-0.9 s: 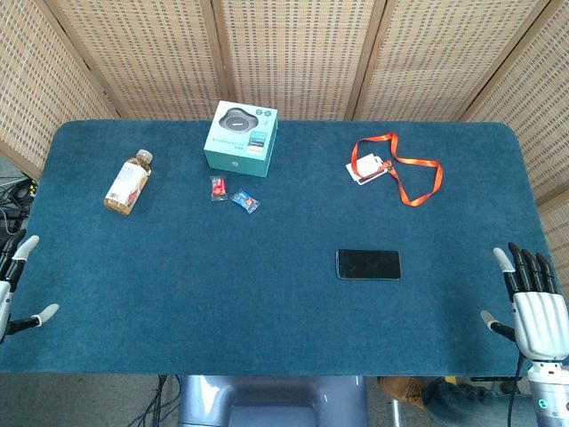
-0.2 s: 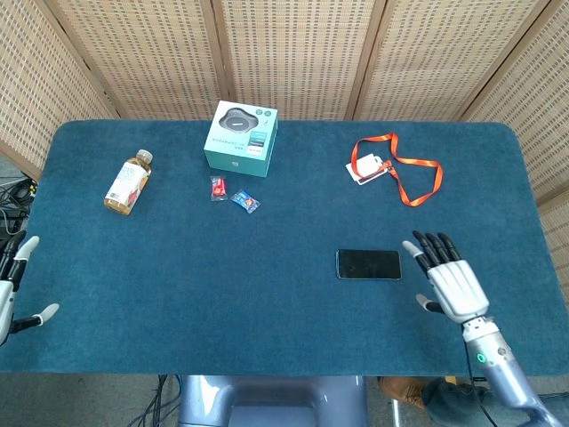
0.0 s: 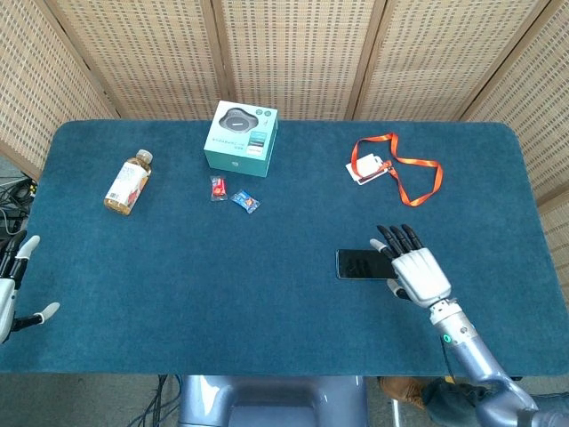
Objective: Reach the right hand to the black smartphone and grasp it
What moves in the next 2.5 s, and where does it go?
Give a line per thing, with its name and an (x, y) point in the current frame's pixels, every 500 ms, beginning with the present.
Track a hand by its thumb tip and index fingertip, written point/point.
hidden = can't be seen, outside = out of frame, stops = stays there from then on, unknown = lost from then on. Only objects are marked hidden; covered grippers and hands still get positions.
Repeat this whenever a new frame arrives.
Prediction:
black smartphone: (368, 264) (368, 264) (368, 264) (369, 263) (371, 255) (376, 245)
right robot hand: (389, 281)/(372, 240) (362, 281)/(342, 250) (359, 281)/(339, 253) (361, 278)/(340, 248) (365, 270)/(344, 246) (370, 253)/(354, 228)

